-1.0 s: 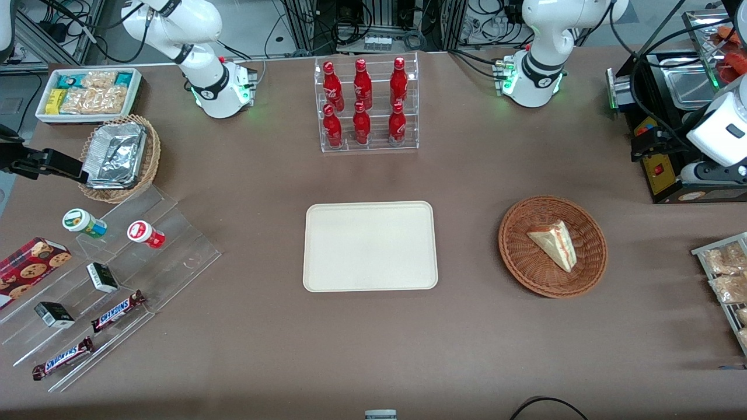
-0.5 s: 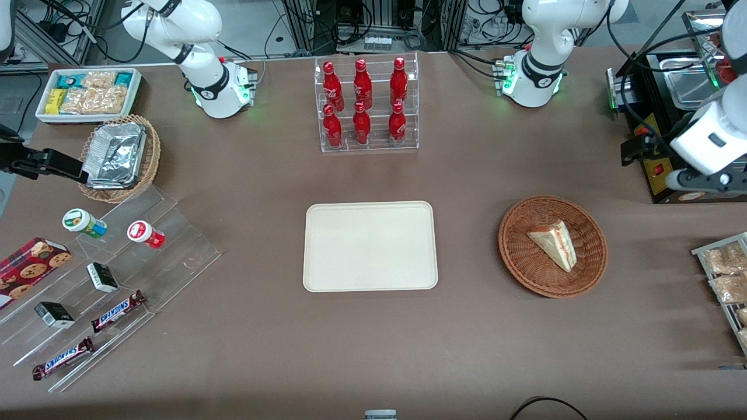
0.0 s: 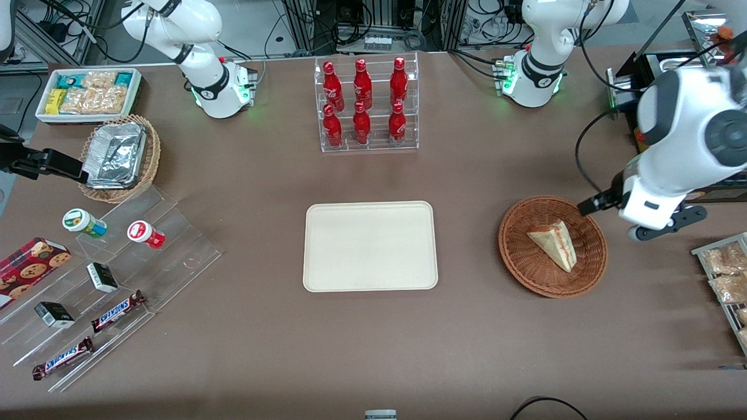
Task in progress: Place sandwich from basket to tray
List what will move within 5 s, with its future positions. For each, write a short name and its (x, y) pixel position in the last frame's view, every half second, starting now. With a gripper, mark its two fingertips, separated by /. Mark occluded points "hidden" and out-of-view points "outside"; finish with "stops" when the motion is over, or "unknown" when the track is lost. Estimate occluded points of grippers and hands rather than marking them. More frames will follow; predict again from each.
triangular sandwich: (556, 244) (556, 244) (556, 244) (556, 244) (558, 242) (561, 241) (550, 237) (479, 227) (405, 227) (373, 235) (369, 238)
gripper: (585, 210)/(622, 196) (564, 231)/(589, 209) (550, 241)/(573, 221) (546, 243)/(569, 224) (545, 243)/(566, 225) (549, 239)/(558, 231) (556, 223)/(560, 220) (484, 200)/(491, 198) (400, 204)/(406, 204) (367, 217)/(372, 217) (368, 224)/(373, 224)

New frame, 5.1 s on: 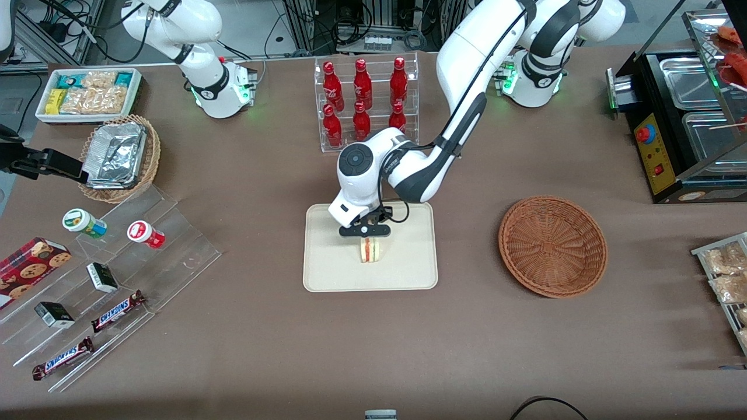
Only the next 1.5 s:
gripper: (367, 225)/(373, 225) (363, 223)/(387, 219) (404, 201)/(442, 189) (511, 170)/(557, 163)

